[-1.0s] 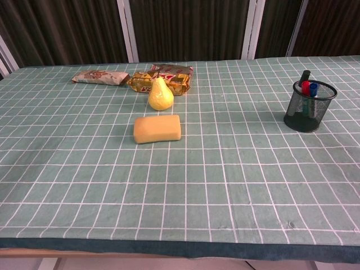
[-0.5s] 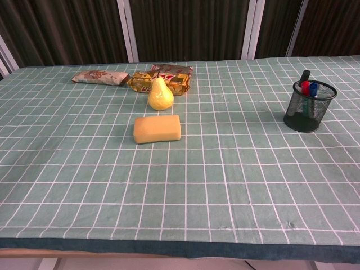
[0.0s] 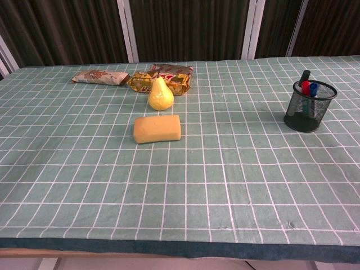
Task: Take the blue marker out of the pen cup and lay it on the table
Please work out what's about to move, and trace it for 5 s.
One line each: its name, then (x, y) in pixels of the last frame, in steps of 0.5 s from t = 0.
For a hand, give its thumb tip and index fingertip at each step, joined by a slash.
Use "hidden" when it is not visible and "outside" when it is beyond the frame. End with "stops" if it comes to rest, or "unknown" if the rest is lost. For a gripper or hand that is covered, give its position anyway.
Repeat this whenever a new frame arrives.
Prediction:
blue-capped white marker: (310, 102) (310, 102) (310, 102) (310, 102) (310, 102) (310, 102) (310, 102) (310, 102) (312, 101) (326, 83) (358, 36)
five-fingered robot hand: outside outside (341, 75)/(339, 56) (332, 89)/(328, 70) (324, 94)/(321, 76) (317, 92)/(317, 77) (313, 94)/(313, 81) (311, 92)/(311, 82) (313, 90)/(313, 82) (330, 67)/(331, 59) outside

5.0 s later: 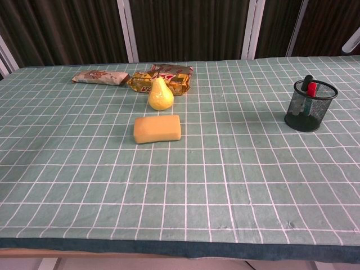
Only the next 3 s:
blue-capped white marker: (358, 36) (353, 107) (323, 111) (295, 112) (283, 114) (262, 123) (254, 134)
five-fingered robot hand: outside outside (331, 93)/(323, 86) (299, 96)/(293, 89) (290, 97)/(283, 87) (293, 94)/(280, 65) (315, 78)/(309, 25)

